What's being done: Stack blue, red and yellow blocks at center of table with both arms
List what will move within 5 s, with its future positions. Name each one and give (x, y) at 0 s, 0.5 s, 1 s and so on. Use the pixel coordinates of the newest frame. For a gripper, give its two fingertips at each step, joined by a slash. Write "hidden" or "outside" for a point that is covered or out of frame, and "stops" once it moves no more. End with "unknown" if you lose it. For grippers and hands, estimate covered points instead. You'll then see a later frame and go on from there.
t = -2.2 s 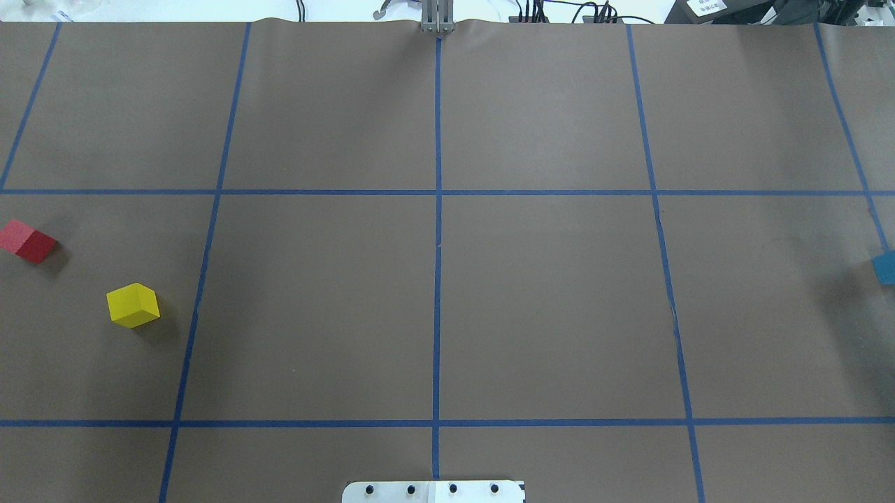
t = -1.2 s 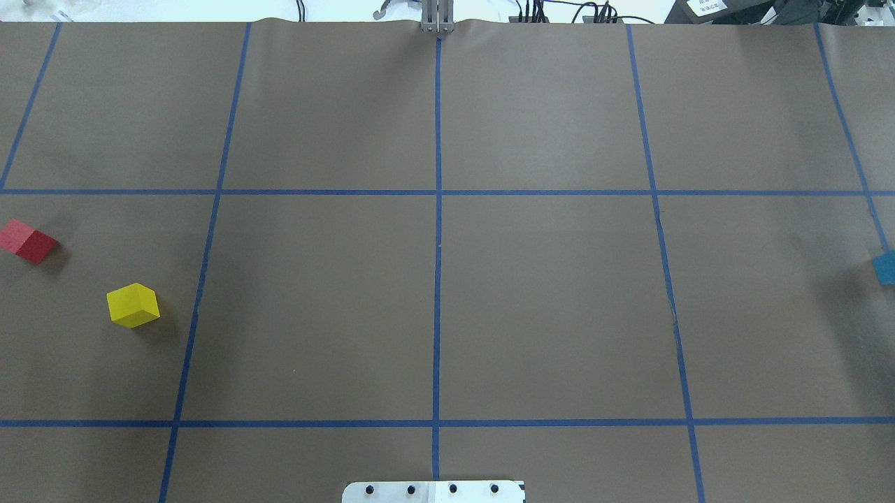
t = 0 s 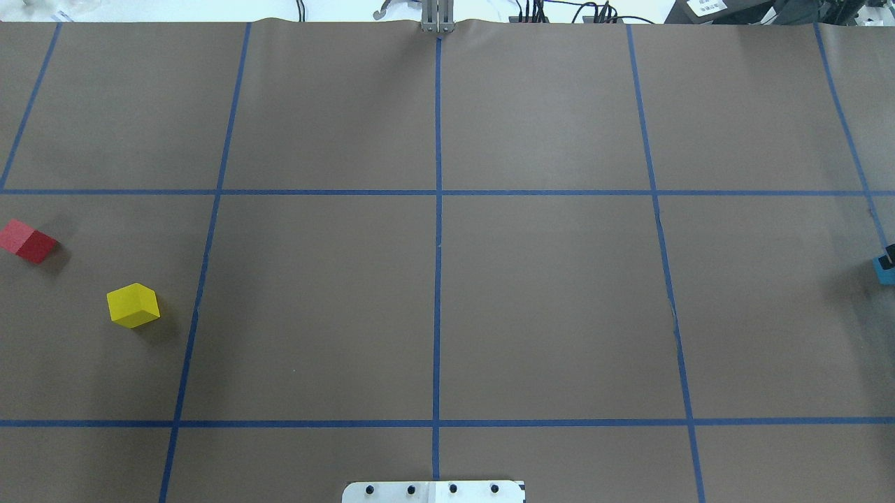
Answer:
blue block: (891, 268) (891, 268) (891, 268) (891, 268) (891, 268) (891, 268) (889, 261) (885, 238) (819, 201) (522, 221) (458, 229)
robot's right gripper: (886, 265)/outside (879, 274)/outside (875, 270)/outside (876, 271)/outside (876, 272)/outside (875, 274)/outside (876, 276)/outside (861, 232)/(891, 230) (716, 194)/(746, 196) (497, 225)/(528, 227) (422, 233)/(452, 235)

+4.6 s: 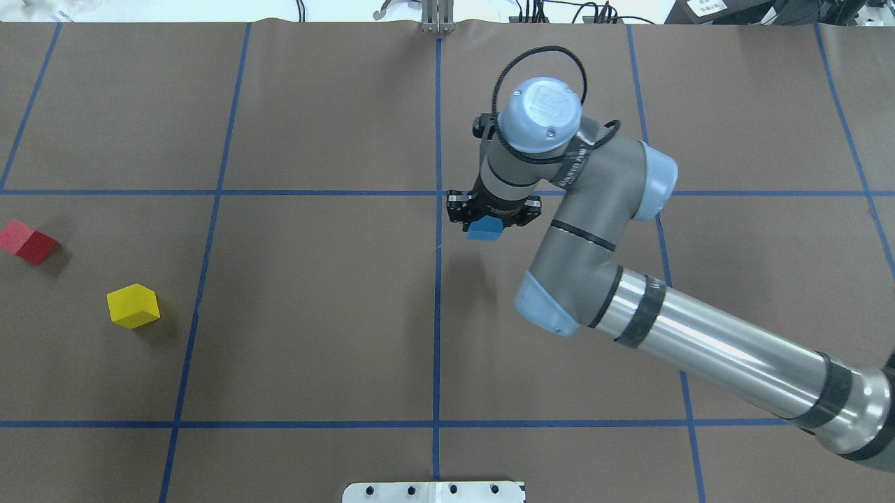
blue block: (485, 225) (452, 230) (433, 235) stops
robot's left gripper: outside outside outside outside outside outside outside outside outside outside/(10, 257) outside/(30, 253)
robot's right gripper: (471, 227)/(501, 229) (419, 233)/(448, 236) (420, 238)/(449, 240) (424, 241)/(453, 244) (424, 244)/(453, 247) (419, 245)/(457, 248) (411, 237)/(461, 241) (465, 216)/(517, 224) (528, 212)/(580, 221) (536, 214)/(588, 223) (536, 216)/(588, 225)

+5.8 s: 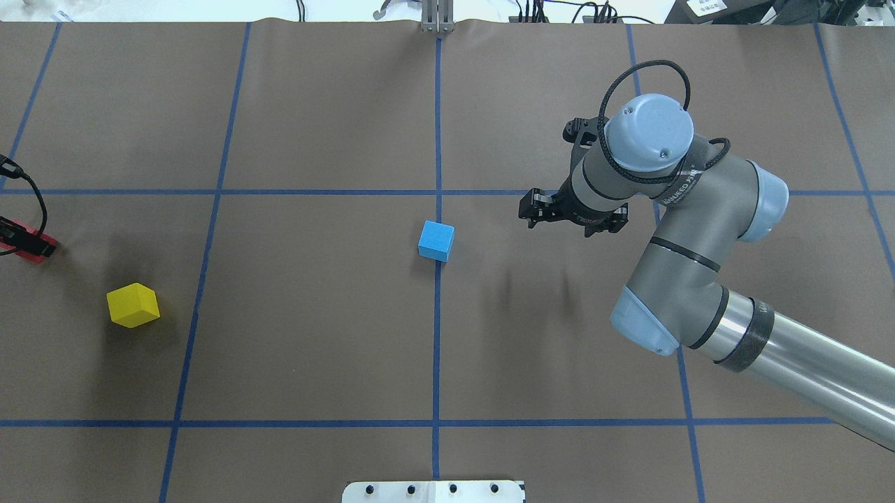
red block: (29, 243) (31, 243) (32, 243) (39, 245) (83, 230) (220, 197) (354, 211) (418, 214) (441, 215) (438, 222) (439, 231)
robot's left gripper: (16, 234)/(54, 255) (21, 238)/(58, 258) (31, 243)/(59, 259) (51, 249)/(71, 260) (99, 222)/(122, 227) (221, 196)/(247, 192) (367, 225)/(398, 223) (424, 217)/(454, 225) (434, 211)/(464, 221) (427, 221)/(456, 230) (428, 231)/(457, 241)
robot's right gripper: (533, 224)/(584, 232) (530, 227)/(581, 235) (528, 229)/(579, 236) (528, 229)/(579, 237) (535, 223)/(586, 231) (608, 215)/(660, 223) (687, 216)/(740, 218) (726, 218)/(780, 217) stops

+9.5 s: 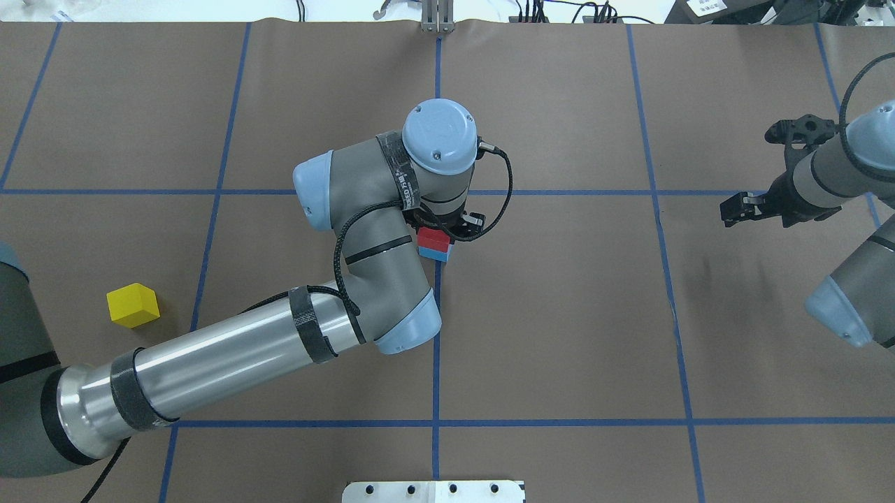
robot's left gripper: (424, 233)/(453, 241) (424, 233)/(454, 241) (424, 233)/(454, 241) (420, 232)/(456, 242) (416, 220)/(467, 234) (323, 221)/(378, 232) (152, 274)/(210, 275) (104, 306)/(162, 291) (108, 308)/(163, 292) (107, 312)/(161, 296) (125, 321)/(168, 308)

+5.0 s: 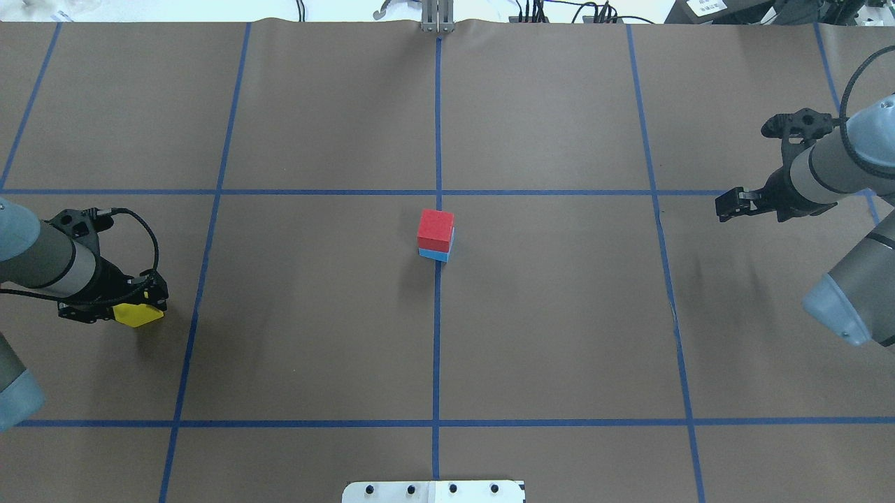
yellow block: (137, 306) (167, 280) (282, 233) (383, 210) (430, 199) (443, 199) (439, 203) (436, 208) (434, 213) (432, 217) (431, 221)
robot's left gripper: (125, 321)/(168, 308) (160, 300)/(190, 288) (278, 245)/(310, 237) (389, 219)/(423, 215) (432, 208)/(464, 207) (426, 210)/(458, 210) (424, 213)/(456, 213) (422, 219)/(454, 220) (419, 227)/(451, 227) stops
robot's right gripper: (723, 217)/(777, 217) (723, 217)/(777, 216) (722, 216)/(776, 216) (734, 208)/(788, 209) (767, 205)/(822, 208) stops

